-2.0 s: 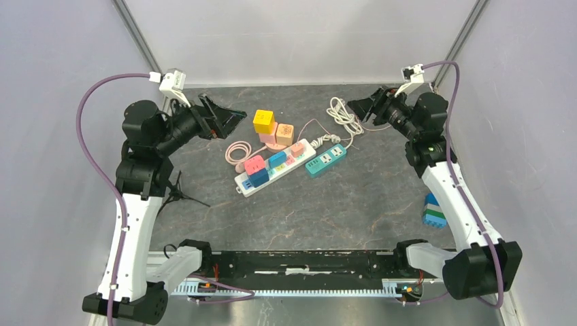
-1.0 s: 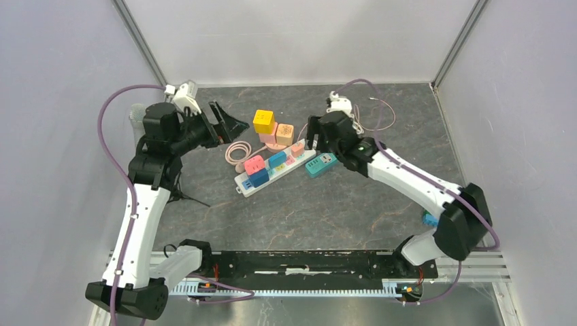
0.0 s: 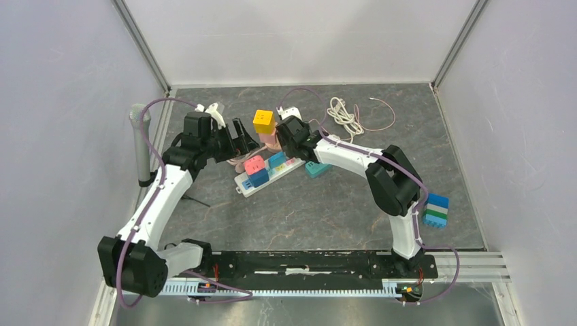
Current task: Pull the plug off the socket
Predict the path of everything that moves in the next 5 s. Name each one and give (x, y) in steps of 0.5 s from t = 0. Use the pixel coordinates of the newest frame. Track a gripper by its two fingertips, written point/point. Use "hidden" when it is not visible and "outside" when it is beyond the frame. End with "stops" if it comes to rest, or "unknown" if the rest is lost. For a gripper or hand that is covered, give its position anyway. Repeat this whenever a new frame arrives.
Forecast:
robot's left gripper: (238, 151)/(258, 145) (261, 145)/(277, 143) (271, 144)/(283, 147) (281, 156)/(284, 158) (282, 157)/(284, 158) (281, 157)/(283, 158) (281, 157)/(283, 157) (281, 156)/(283, 157) (281, 156)/(283, 157) (281, 156)/(283, 157) (278, 143)/(287, 146)
robot's right gripper: (292, 150)/(307, 144) (294, 148)/(304, 143) (297, 150)/(307, 145) (297, 151)/(307, 146) (297, 151)/(306, 146) (299, 152)/(307, 146) (299, 152)/(308, 146) (299, 152)/(307, 146) (298, 153)/(306, 146) (299, 126)/(309, 120) (335, 109)/(347, 106)

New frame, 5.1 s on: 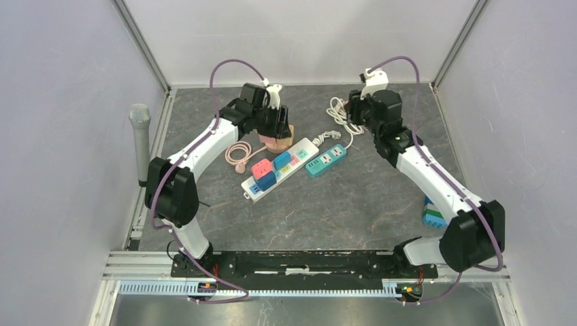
robot's left gripper: (279, 132)/(291, 135) (261, 124)/(284, 128) (235, 135)/(260, 135) (224, 135)/(250, 133) (227, 136)/(253, 134) (232, 138)/(257, 136) (239, 151)/(263, 147) (233, 161)/(256, 153) (222, 181)/(242, 168) (231, 195)/(246, 185) (239, 193)/(250, 187)
robot's right gripper: (347, 105)/(359, 103) (379, 155)/(391, 158) (381, 173)/(392, 176) (379, 176)/(399, 181) (371, 158)/(395, 161) (382, 134)/(405, 138) (313, 150)/(333, 142) (282, 159)/(301, 153) (283, 159)/(303, 162) (279, 150)/(298, 154) (276, 154)/(292, 158)

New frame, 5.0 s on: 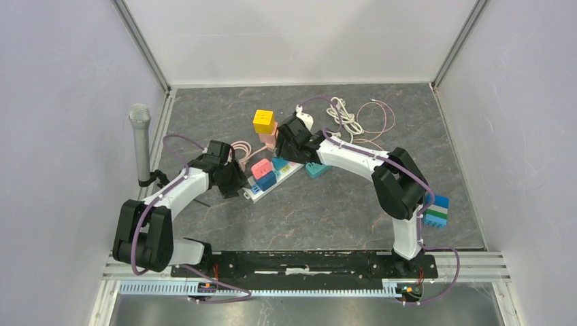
light blue plug adapter: (282, 160) (282, 160) (282, 160) (283, 161) (284, 164) (286, 167) (288, 168) (288, 168) (289, 160) (301, 145) (339, 177)
robot's left gripper: (239, 193)/(250, 187) (244, 191)/(252, 186) (244, 191)/(252, 186) (244, 191)/(252, 186) (245, 190)/(251, 187) (246, 190)/(250, 187) (247, 190)/(252, 187) (247, 190)/(252, 188) (247, 190)/(252, 188) (243, 191)/(252, 187) (232, 183)/(249, 175)
robot's right gripper: (276, 154)/(292, 158) (284, 158)/(289, 160) (279, 158)/(293, 164) (275, 149)/(290, 158) (284, 160)/(290, 164) (286, 163)/(289, 166) (288, 165)/(290, 168) (288, 166)/(290, 169) (284, 159)/(286, 163) (304, 135)/(306, 138) (337, 176)/(341, 177)

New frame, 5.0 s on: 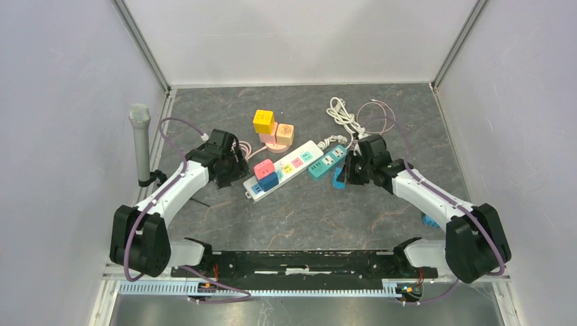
light blue plug adapter: (340, 177) (346, 189) (356, 192) stops
robot's left gripper: (231, 183)/(248, 175) (226, 183)/(245, 175) (225, 184)/(246, 175) (230, 177)/(246, 171) (237, 177)/(251, 171) (233, 184)/(248, 178) (235, 186)/(250, 179) (247, 193)/(261, 186) (252, 192)/(263, 184) stops
robot's right gripper: (338, 179)/(342, 179) (346, 190)/(350, 190) (359, 193)/(376, 194) (346, 168)/(361, 168) (292, 171)/(308, 158) (262, 168)/(282, 151) (255, 172)/(275, 155) (254, 172)/(270, 157) (253, 167)/(266, 156) (260, 164)/(273, 148) (260, 170)/(260, 156)

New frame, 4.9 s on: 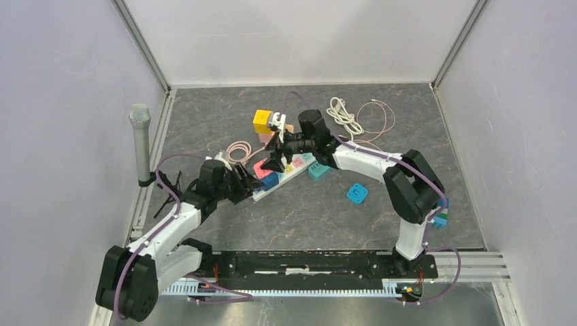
pink square plug adapter: (264, 168) (264, 168) (264, 168) (263, 166) (264, 163) (259, 151) (263, 155) (284, 160) (322, 201) (328, 211) (335, 221)
dark blue cube adapter: (267, 179) (269, 178) (268, 177) (266, 175) (266, 170) (262, 166) stops
teal power strip: (328, 161) (328, 161) (333, 166) (337, 168) (337, 168) (337, 168) (337, 168) (337, 168) hidden hidden (337, 168)
robot's left gripper: (252, 192)/(263, 184) (253, 189)/(263, 182) (254, 186)/(264, 179) (254, 182)/(260, 177) (253, 181)/(260, 176) (251, 175)/(262, 166) (248, 178)/(259, 169) (237, 173)/(252, 163) (246, 175)/(262, 168) (250, 178)/(268, 174) (243, 174)/(263, 169)
robot's right gripper: (261, 167)/(265, 150) (262, 170)/(261, 162) (264, 169)/(264, 165) (262, 166)/(262, 162) (264, 163)/(264, 160) (258, 151)/(258, 149) (260, 155)/(260, 152) (279, 151)/(281, 148) (323, 205)/(325, 202) (330, 216)/(334, 213) (323, 197)/(340, 185)

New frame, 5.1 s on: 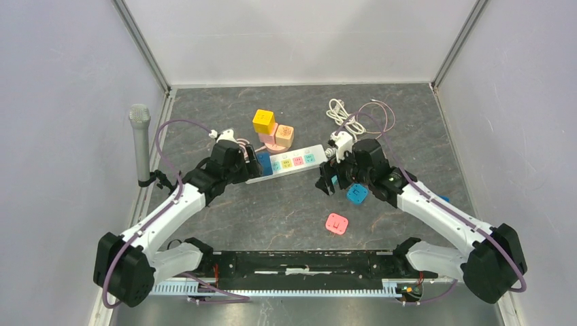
dark blue cube adapter: (261, 164) (261, 164) (261, 164) (261, 164) hidden (273, 170) stops
robot's left gripper: (240, 172)/(261, 167) (240, 175)/(252, 171) (237, 179)/(249, 175) (235, 184)/(246, 180) (242, 186)/(256, 180) (252, 185)/(265, 179) (254, 185)/(262, 181) stops
robot's right gripper: (316, 184)/(333, 171) (280, 153)/(295, 143) (261, 164)/(280, 153) (255, 168)/(272, 158) (269, 175)/(283, 166) stops

